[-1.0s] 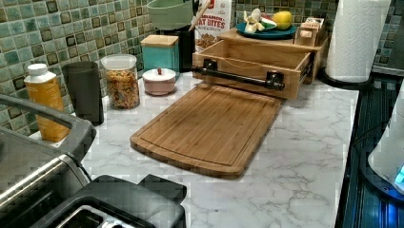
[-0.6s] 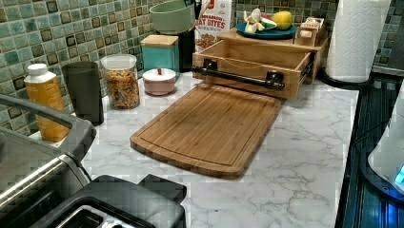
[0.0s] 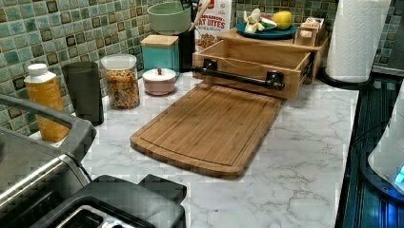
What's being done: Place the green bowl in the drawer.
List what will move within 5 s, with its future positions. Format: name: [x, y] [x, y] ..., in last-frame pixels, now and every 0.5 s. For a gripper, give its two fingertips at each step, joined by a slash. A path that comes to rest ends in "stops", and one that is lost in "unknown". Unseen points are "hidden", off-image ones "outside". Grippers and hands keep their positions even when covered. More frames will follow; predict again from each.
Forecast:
green bowl: [170, 18] [200, 24] [234, 28] [238, 23] [236, 30] [240, 46] [245, 53] [249, 58] [253, 63] stops
black robot gripper: [187, 18]/[193, 20] [216, 24]/[221, 26] [247, 30]/[251, 31] [250, 28]/[255, 29] [248, 34]/[253, 36] [252, 50]/[257, 52] [256, 56]/[263, 58] [258, 60]/[271, 62] [259, 63]/[278, 66] [258, 64]/[282, 67] [256, 64]/[282, 67]

